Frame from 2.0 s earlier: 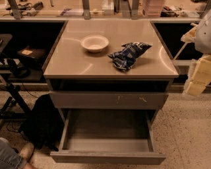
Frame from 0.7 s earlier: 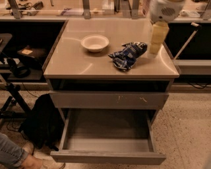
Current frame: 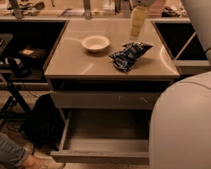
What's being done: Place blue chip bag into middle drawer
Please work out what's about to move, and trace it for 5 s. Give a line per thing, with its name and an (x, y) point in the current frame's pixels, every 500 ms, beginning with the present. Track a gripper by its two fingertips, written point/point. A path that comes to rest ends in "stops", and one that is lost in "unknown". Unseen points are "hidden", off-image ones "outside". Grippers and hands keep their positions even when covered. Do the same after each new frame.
blue chip bag: (129, 55) (129, 55) (129, 55) (129, 55) (128, 55) (125, 53) (122, 50) (122, 50) (127, 48) (137, 44) (151, 37)
robot gripper with yellow fingers: (133, 39)/(132, 4) (135, 39)/(134, 5) (140, 43)/(141, 11) (138, 51)/(140, 21) (129, 61)/(128, 35) (125, 59)/(125, 36) (121, 55)/(120, 42) (120, 55)/(120, 42) (125, 53)/(124, 41) (135, 49)/(134, 38) (149, 42)/(148, 30)

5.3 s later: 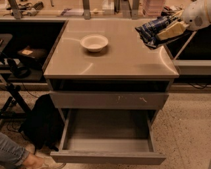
blue chip bag: (161, 32) (168, 32) (167, 37) (167, 45) (161, 60) (159, 89) (153, 107) (155, 112) (153, 125) (138, 137) (127, 143)
robot gripper with yellow fingers: (158, 37)/(158, 26) (168, 39)/(167, 25) (169, 48)/(169, 31) (167, 55)/(167, 39) (161, 70)/(161, 52) (159, 98)/(159, 82) (153, 115)/(153, 100) (155, 119)/(155, 104) (153, 132)/(153, 118) (138, 142)/(139, 130) (124, 147)/(126, 136)

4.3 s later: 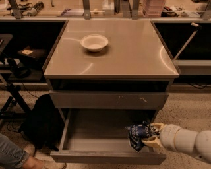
blue chip bag: (142, 135) (131, 141) (121, 133) (114, 121) (110, 119) (111, 118) (112, 118) (113, 119) (119, 127) (125, 135) (125, 135)
robot gripper with yellow fingers: (142, 141)/(143, 128) (129, 145)/(130, 134) (118, 135)/(121, 126) (111, 123)/(115, 116) (107, 121)/(111, 114) (108, 120)/(112, 113) (108, 120)/(113, 112) (110, 121)/(114, 114) (115, 129)/(120, 122) (120, 136)/(125, 129) (120, 136)/(125, 129)

